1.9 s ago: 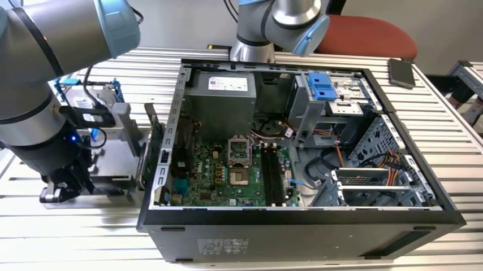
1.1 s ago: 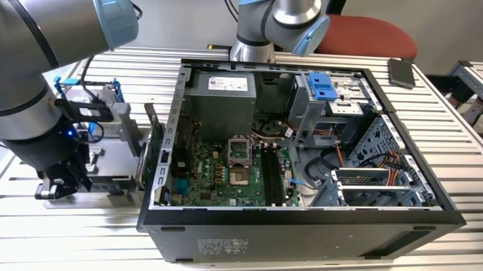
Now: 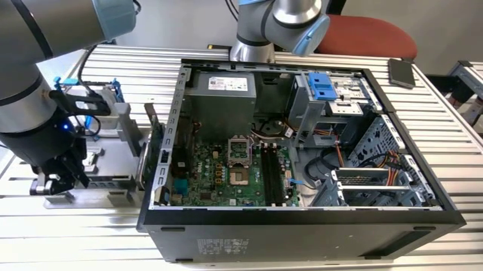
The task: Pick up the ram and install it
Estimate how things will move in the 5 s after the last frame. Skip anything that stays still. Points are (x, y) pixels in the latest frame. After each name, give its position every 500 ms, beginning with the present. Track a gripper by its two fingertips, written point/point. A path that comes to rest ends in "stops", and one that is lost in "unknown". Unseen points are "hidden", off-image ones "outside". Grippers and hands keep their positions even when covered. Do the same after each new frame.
RAM stick: (77, 184) (76, 183) (74, 181) (73, 179) (71, 176) (69, 173) (68, 171) (66, 169) (65, 168) stops
gripper: (81, 185)/(81, 185) (79, 183)/(79, 183) (78, 180)/(78, 180) (76, 178)/(76, 178) (74, 175)/(74, 175) (72, 173)/(72, 173) (69, 170)/(69, 170) (67, 168)/(67, 168) (67, 167)/(67, 167) stops

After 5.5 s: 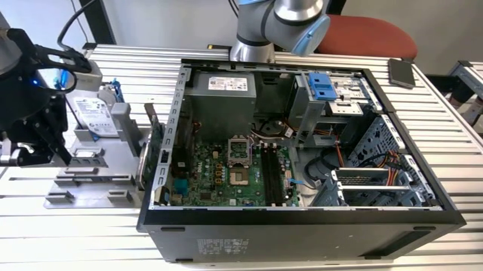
RAM stick: (60, 162) (58, 159) (56, 155) (54, 152) (51, 148) (48, 144) (44, 140) (41, 136) (36, 131) (31, 126) (25, 120)
gripper: (62, 161)/(62, 161) (60, 158)/(60, 158) (57, 154)/(57, 154) (54, 151)/(54, 151) (51, 147)/(51, 147) (48, 143)/(48, 143) (45, 139)/(45, 139) (41, 135)/(41, 135) (37, 129)/(37, 129) (32, 123)/(32, 123) (27, 117)/(27, 117)

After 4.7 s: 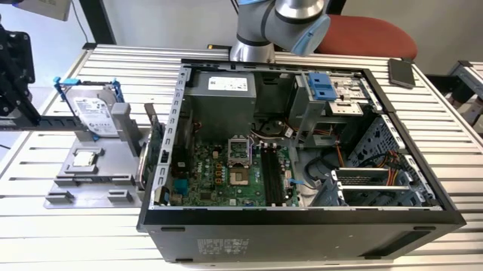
RAM stick: (29, 123) (23, 118) (18, 113) (15, 111) (15, 111) (18, 111) (24, 111) (30, 111) (36, 111) (42, 111) (49, 111)
gripper: (30, 121)/(30, 121) (25, 115)/(25, 115) (21, 110)/(21, 110) (20, 108)/(20, 108) (20, 108)/(20, 108) (21, 108)/(21, 108) (27, 108)/(27, 108) (33, 108)/(33, 108) (41, 109)/(41, 109) (48, 109)/(48, 109) (56, 109)/(56, 109)

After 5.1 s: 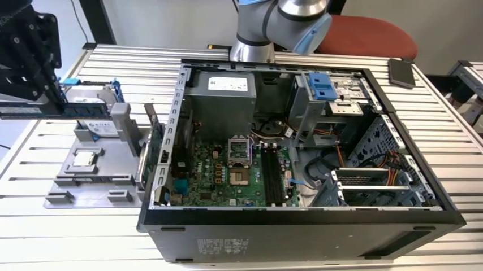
RAM stick: (51, 111) (57, 111) (64, 111) (73, 111) (81, 111) (89, 111) (98, 111) (108, 111) (117, 111) (127, 111) (136, 111)
gripper: (57, 109)/(57, 109) (64, 109)/(64, 109) (72, 109)/(72, 109) (80, 109)/(80, 109) (89, 109)/(89, 109) (97, 110)/(97, 110) (105, 110)/(105, 110) (115, 110)/(115, 110) (126, 110)/(126, 110) (136, 110)/(136, 110) (145, 110)/(145, 110)

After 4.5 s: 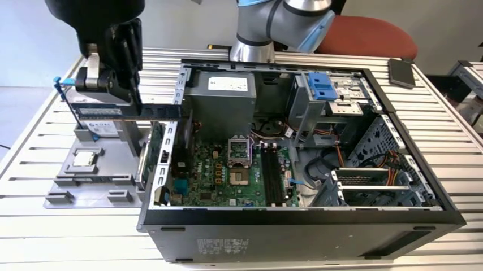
RAM stick: (127, 111) (136, 111) (146, 112) (156, 112) (165, 112) (174, 112) (183, 112) (191, 112) (198, 112) (205, 112) (213, 112)
gripper: (136, 110)/(136, 110) (145, 110)/(145, 110) (154, 111)/(154, 111) (163, 111)/(163, 111) (172, 111)/(172, 111) (180, 111)/(180, 111) (189, 111)/(189, 111) (197, 111)/(197, 111) (205, 111)/(205, 111) (212, 112)/(212, 112) (220, 112)/(220, 112)

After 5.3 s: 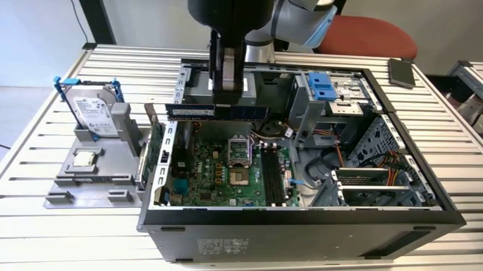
RAM stick: (217, 112) (225, 112) (231, 112) (238, 112) (246, 113) (251, 113) (257, 113) (263, 113) (268, 113) (273, 114) (285, 114)
gripper: (224, 112)/(224, 112) (231, 112)/(231, 112) (238, 112)/(238, 112) (244, 112)/(244, 112) (251, 112)/(251, 112) (257, 112)/(257, 112) (263, 112)/(263, 112) (268, 113)/(268, 113) (273, 113)/(273, 113) (278, 113)/(278, 113) (288, 113)/(288, 113)

